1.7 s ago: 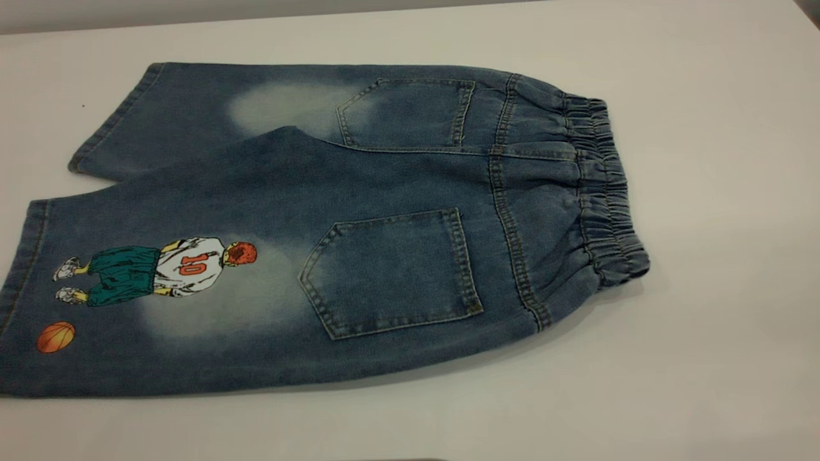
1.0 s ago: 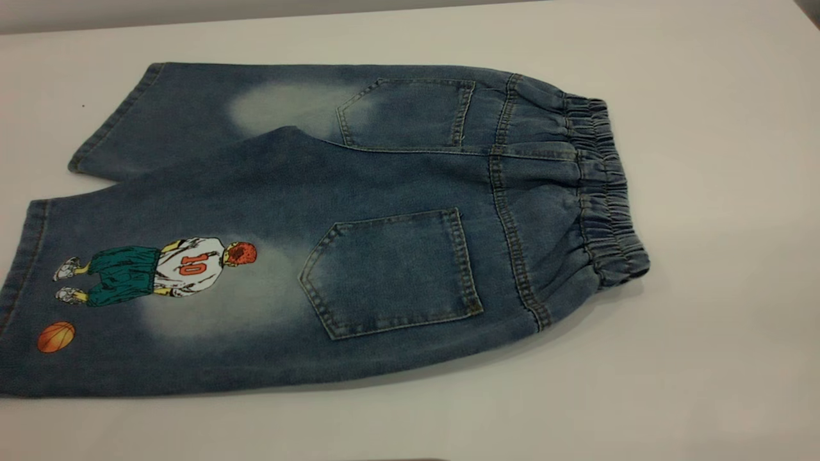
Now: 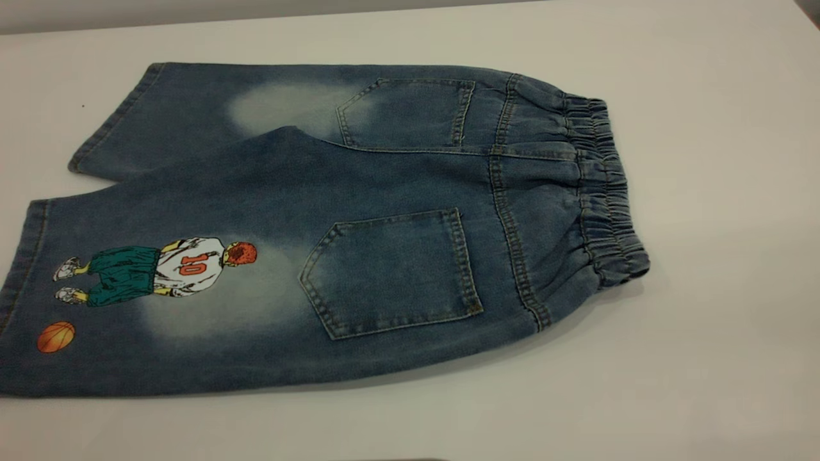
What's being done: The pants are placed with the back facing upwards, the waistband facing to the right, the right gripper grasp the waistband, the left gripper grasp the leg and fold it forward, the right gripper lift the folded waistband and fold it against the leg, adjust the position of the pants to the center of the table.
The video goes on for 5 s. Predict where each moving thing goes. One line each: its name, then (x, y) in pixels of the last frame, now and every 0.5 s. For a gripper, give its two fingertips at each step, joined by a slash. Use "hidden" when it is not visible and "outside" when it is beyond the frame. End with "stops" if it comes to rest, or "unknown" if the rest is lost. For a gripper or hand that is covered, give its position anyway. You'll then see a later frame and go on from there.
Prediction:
robot's left gripper: outside outside outside outside/(28, 174) (16, 165)/(70, 169) (16, 147)/(71, 150) (17, 146)/(71, 150) (6, 151)/(60, 161) outside outside outside/(19, 421)
robot's right gripper: outside outside (811, 102)/outside (642, 206)/(697, 251) (597, 264)/(645, 306) (575, 253)/(618, 294) (562, 249)/(599, 294) (585, 269)/(591, 275) (578, 262)/(581, 265) stops

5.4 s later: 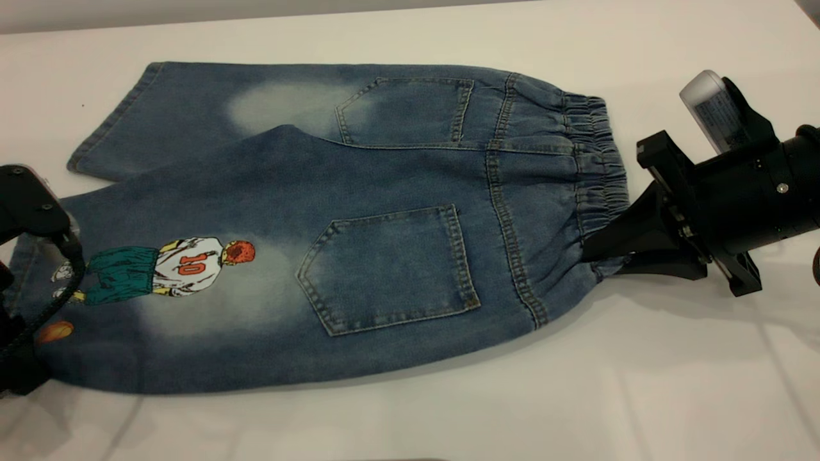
blue denim pants: (320, 225) (318, 224) (323, 221) (340, 183) (359, 161) (371, 152) (377, 151) stops
robot's left gripper: (14, 374)/(29, 402) (17, 373)/(19, 375) outside outside (57, 57)/(59, 58) (151, 62)/(154, 64) (159, 46)/(177, 53) (158, 64)/(187, 62) (144, 126)/(175, 126) (185, 57)/(213, 62) (179, 110)/(208, 116)
robot's right gripper: (577, 261)/(580, 265) (564, 263)/(568, 267) (576, 300)/(578, 304) (574, 229)/(575, 235) (581, 128)/(583, 132) (604, 125)/(605, 129) (605, 112)/(610, 125) (596, 73)/(621, 132) (569, 65)/(593, 128) (559, 80)/(588, 142) (550, 102)/(583, 164)

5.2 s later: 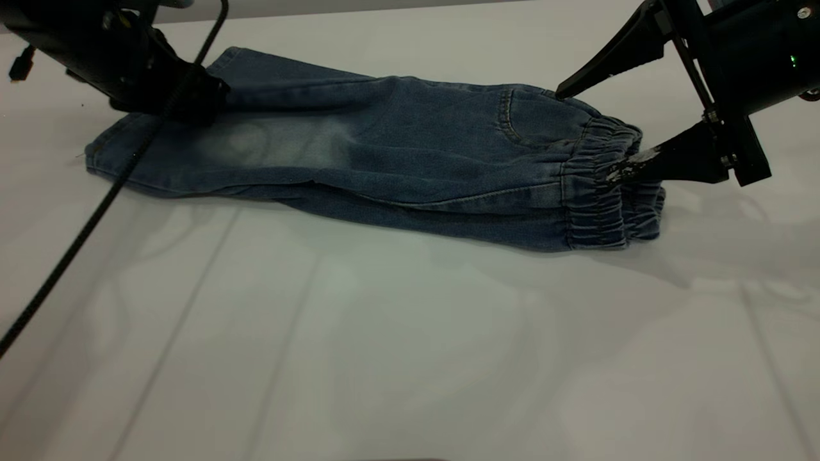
blue denim pants: (382, 151) (382, 151) (382, 151) (380, 148) (376, 142) (375, 141) (373, 139) (371, 137) (368, 136) (362, 138) (355, 137)
robot's left gripper: (190, 109)/(217, 115) (193, 83)/(219, 93) (206, 114)/(232, 123) (233, 125)/(259, 135) (234, 129)/(259, 139) (233, 130)/(259, 140) (233, 132)/(259, 141) (232, 133)/(258, 143) (231, 137)/(257, 147) (228, 144)/(253, 154) (253, 161)/(269, 168)
robot's right gripper: (550, 102)/(583, 164) (538, 138)/(577, 200) (552, 174)/(600, 228) (544, 196)/(586, 250) (544, 174)/(584, 224) (543, 169)/(581, 221) (566, 140)/(595, 199) (587, 155)/(616, 213) (587, 154)/(613, 204) (600, 188)/(604, 196) (591, 127)/(594, 132)

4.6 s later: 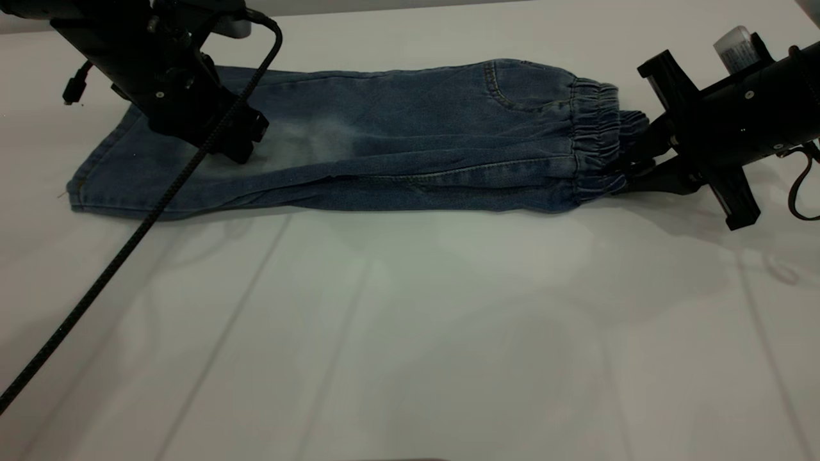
blue denim pants: (360, 138) (353, 136) (376, 133) (399, 148) (389, 165) (374, 175) (360, 184) (350, 190) (346, 193) (343, 195) (351, 205)
robot's left gripper: (227, 150)/(250, 159) (294, 166)/(310, 174) (399, 189)/(415, 201) (381, 116)/(399, 128) outside outside outside outside (285, 163)/(309, 194) (289, 208)/(324, 227) (324, 243)/(372, 247)
robot's right gripper: (599, 185)/(602, 190) (581, 69)/(584, 75) outside outside outside (285, 57)/(292, 60) (202, 64)/(268, 85) outside outside outside outside

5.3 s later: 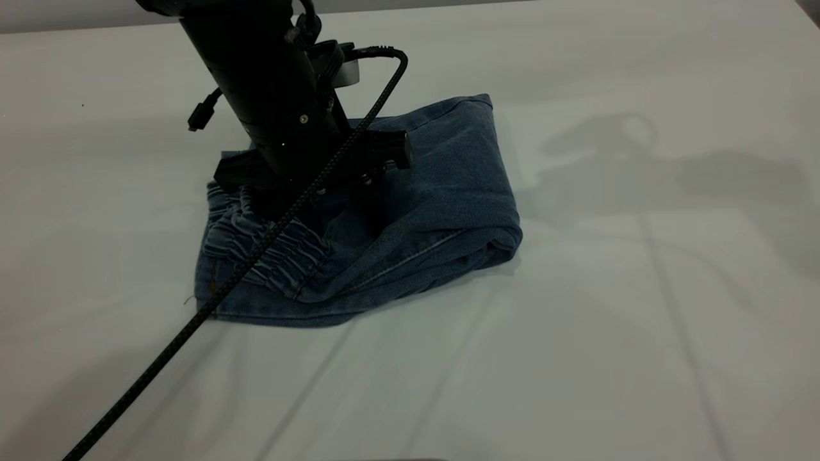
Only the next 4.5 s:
robot's left gripper: (335, 245)/(387, 239) (273, 26)/(333, 24) outside outside outside outside outside outside stops

